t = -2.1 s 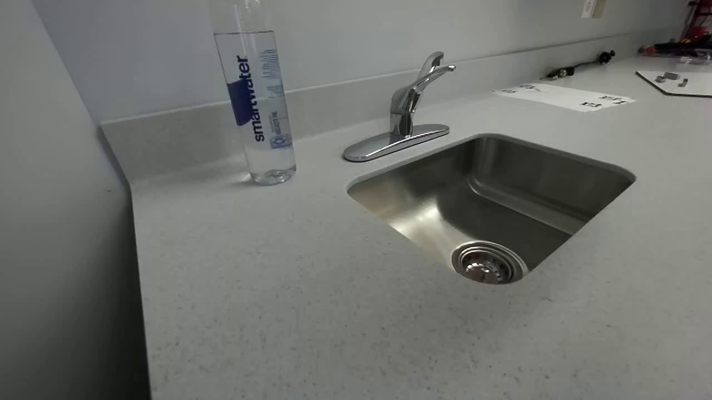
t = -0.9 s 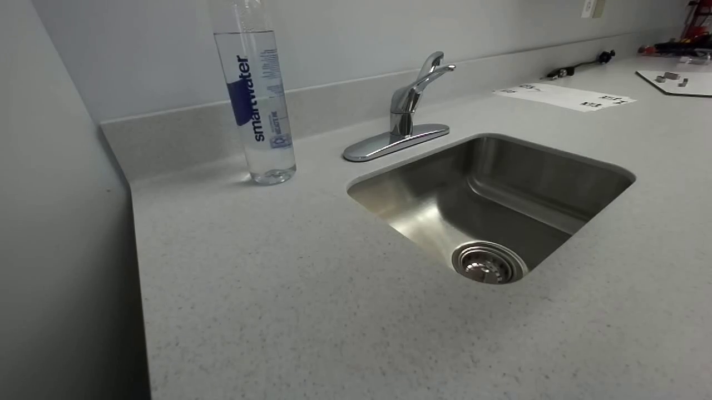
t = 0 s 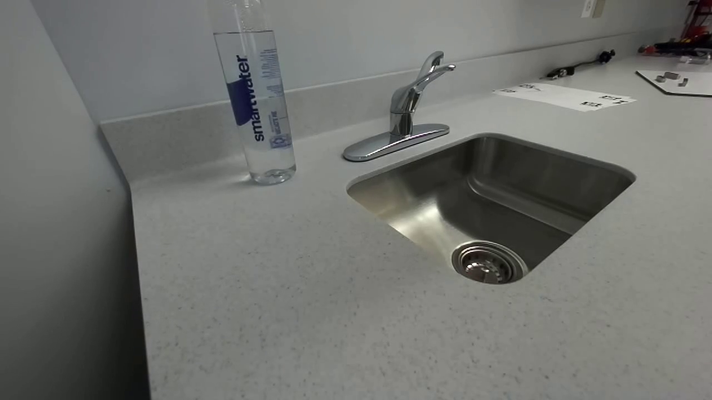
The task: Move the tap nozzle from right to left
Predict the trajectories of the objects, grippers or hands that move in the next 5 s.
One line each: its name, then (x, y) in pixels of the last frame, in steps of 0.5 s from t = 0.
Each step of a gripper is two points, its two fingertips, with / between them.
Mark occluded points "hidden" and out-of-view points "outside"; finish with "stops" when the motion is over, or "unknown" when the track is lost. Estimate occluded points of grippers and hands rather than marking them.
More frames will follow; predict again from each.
gripper: outside outside outside outside outside outside outside outside/(432, 7) (468, 15)/(427, 25) (468, 13)/(426, 24) (464, 42)/(425, 54)

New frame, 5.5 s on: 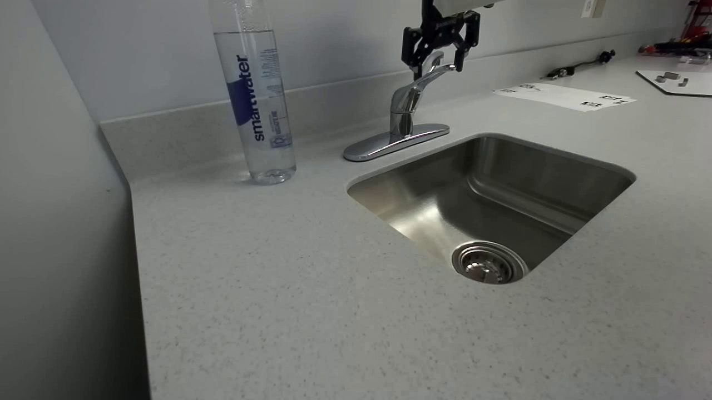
chrome tap nozzle: (424, 80) (424, 80) (425, 80) (430, 80) (433, 80) (438, 81) (445, 82) (451, 83) (458, 84) (465, 85) (472, 86)
gripper: (456, 71)/(420, 83) (450, 72)/(413, 83) (450, 76)/(415, 86) (455, 75)/(420, 87) (460, 75)/(426, 87) (467, 76)/(430, 87) (476, 80)/(437, 88) (493, 83)/(449, 88) (519, 85)/(472, 87) (556, 77)/(503, 84) (575, 74)/(517, 89)

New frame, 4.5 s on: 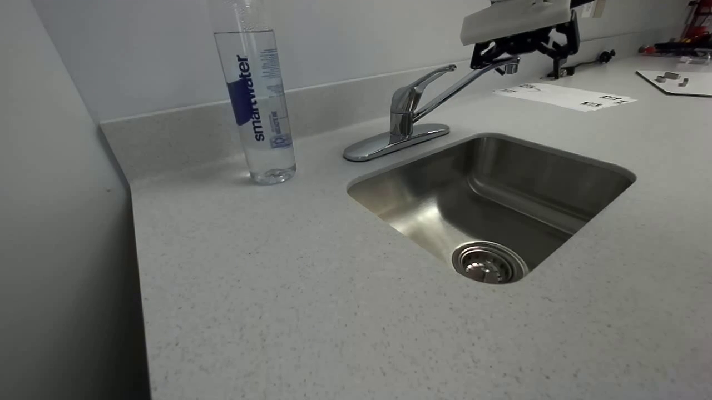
chrome tap nozzle: (465, 84) (472, 86) (475, 87) (476, 89) (468, 91) (445, 94) (416, 98) (381, 97) (365, 96) (361, 96) (359, 95)
gripper: (553, 77)/(501, 84) (574, 74)/(516, 89) (574, 73)/(516, 93) (568, 85)/(513, 110) (559, 90)/(509, 118) (537, 101)/(489, 129) (498, 112)/(450, 135) (448, 123)/(400, 136) (420, 136)/(372, 144) (415, 137)/(368, 144) (421, 133)/(375, 140)

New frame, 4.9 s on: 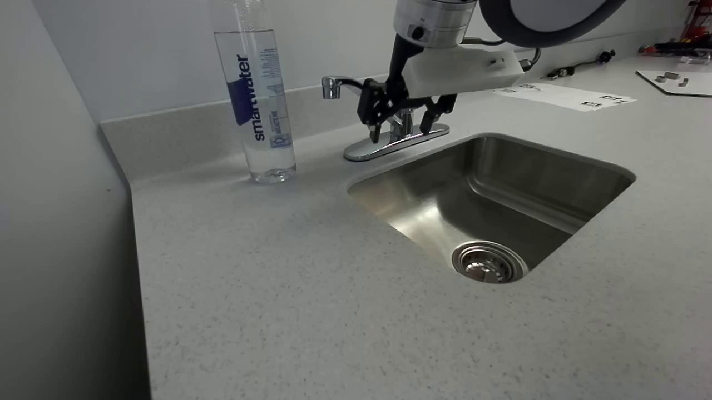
gripper: (420, 134)/(374, 141) (422, 130)/(377, 137) (422, 123)/(375, 127) (422, 115)/(374, 117) (426, 107)/(380, 112) (451, 59)/(411, 69) (454, 35)/(415, 46) (453, 20)/(413, 27) (472, 3)/(433, 10) outside outside

